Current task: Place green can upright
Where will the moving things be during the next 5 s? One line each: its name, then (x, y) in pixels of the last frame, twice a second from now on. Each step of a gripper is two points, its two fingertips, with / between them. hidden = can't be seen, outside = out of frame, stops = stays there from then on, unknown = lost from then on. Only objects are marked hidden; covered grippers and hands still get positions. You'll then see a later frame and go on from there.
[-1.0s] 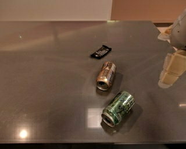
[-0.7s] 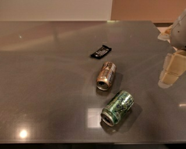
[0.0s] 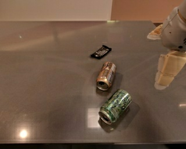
green can: (115, 107) (116, 107) (117, 108) (117, 108) (116, 107) (116, 107) (116, 107) (116, 107) (115, 107) (115, 99) (113, 87)
robot gripper: (148, 37)/(158, 88) (127, 46)/(151, 98) (109, 61)/(144, 111) (103, 71)/(146, 117) (99, 82)/(148, 123) (97, 89)/(147, 126) (95, 93)/(142, 128) (101, 100)/(128, 122) (102, 102)/(122, 120) (102, 92)/(120, 110) (99, 80)/(117, 97)

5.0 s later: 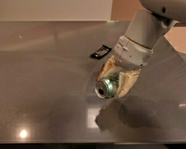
green can: (113, 87) (116, 78) (123, 72) (130, 73) (135, 74) (136, 75) (138, 75) (140, 75) (143, 76) (144, 77) (144, 77)
robot gripper: (99, 80)/(117, 97) (107, 68)/(118, 88) (117, 61)/(122, 82) (126, 62)/(128, 81) (133, 65)/(133, 82) (135, 66)/(133, 82) (137, 66)/(135, 83) (140, 67)/(138, 82) (142, 68)/(140, 82) (143, 68)/(141, 83) (142, 65)/(146, 88)

